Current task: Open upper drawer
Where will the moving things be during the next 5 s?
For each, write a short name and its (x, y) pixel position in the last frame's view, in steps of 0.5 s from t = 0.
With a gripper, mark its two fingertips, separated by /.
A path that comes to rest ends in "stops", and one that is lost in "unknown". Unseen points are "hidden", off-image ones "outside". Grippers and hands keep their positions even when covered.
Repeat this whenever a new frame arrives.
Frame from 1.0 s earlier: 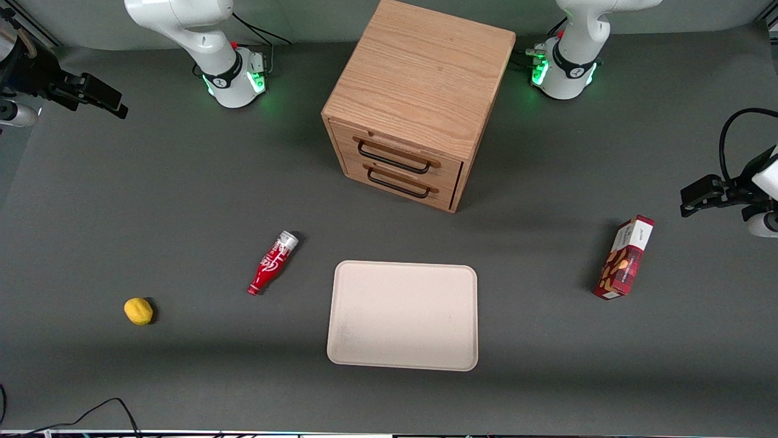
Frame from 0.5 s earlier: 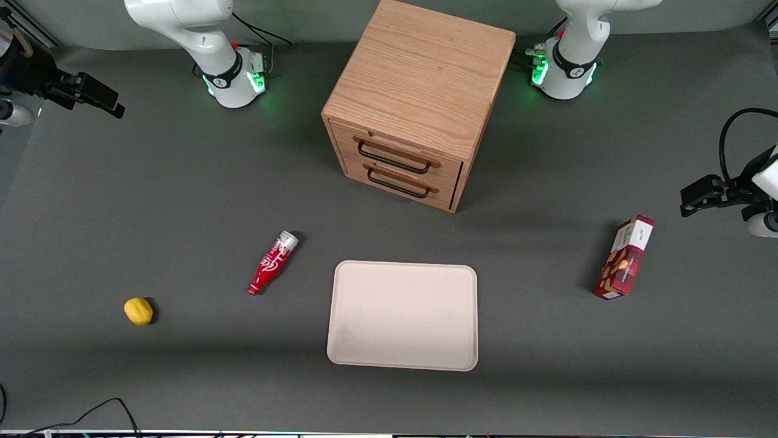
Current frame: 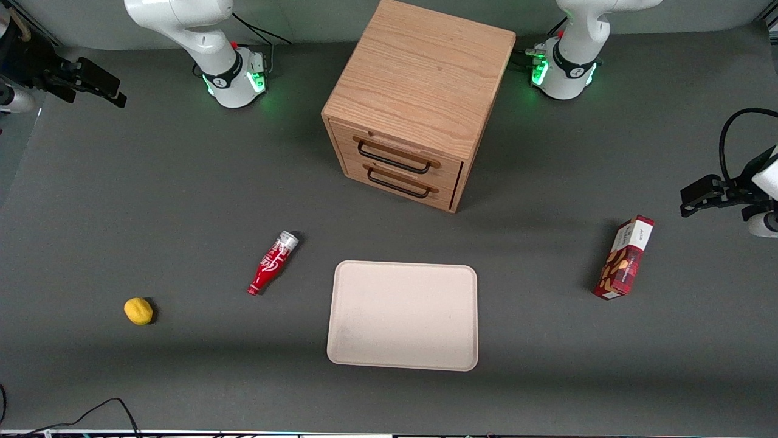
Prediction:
upper wooden drawer: (411, 112) (411, 112) (411, 112) (411, 112) (411, 112) (411, 112) (411, 112) (411, 112) (411, 113) (405, 127) (400, 138)
gripper: (78, 99)/(124, 104) (109, 112)/(151, 95) (224, 154)/(249, 115) (313, 190)/(336, 153) (347, 183)/(367, 147) (358, 190)/(378, 155) (372, 185)/(392, 153) (374, 186)/(395, 154) (373, 191)/(393, 160) (370, 207)/(392, 177) (367, 225)/(389, 195)

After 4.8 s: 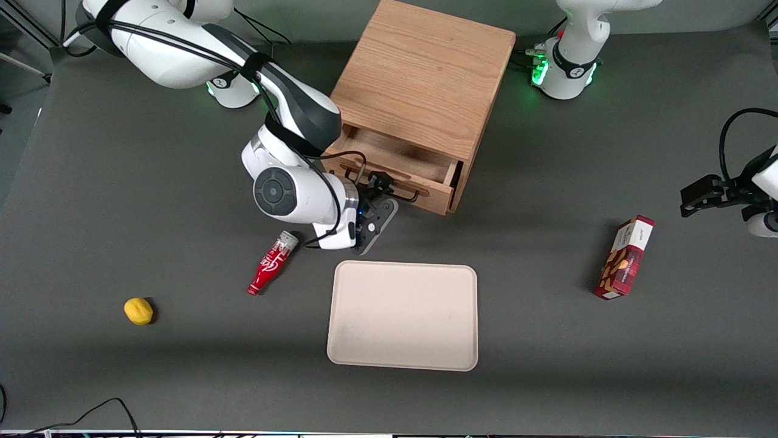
upper wooden drawer: (401, 136) (399, 141) (394, 153) (392, 159) (384, 175) (377, 193) (376, 197) stops
gripper: (368, 221)/(390, 191) (364, 229)/(387, 198) (360, 240)/(383, 211) (357, 247)/(380, 218) (347, 267)/(372, 239) (331, 286)/(357, 258) (316, 297)/(343, 269) (242, 284)/(283, 258) (104, 177)/(158, 170) (80, 127)/(130, 133) (94, 121)/(136, 129)

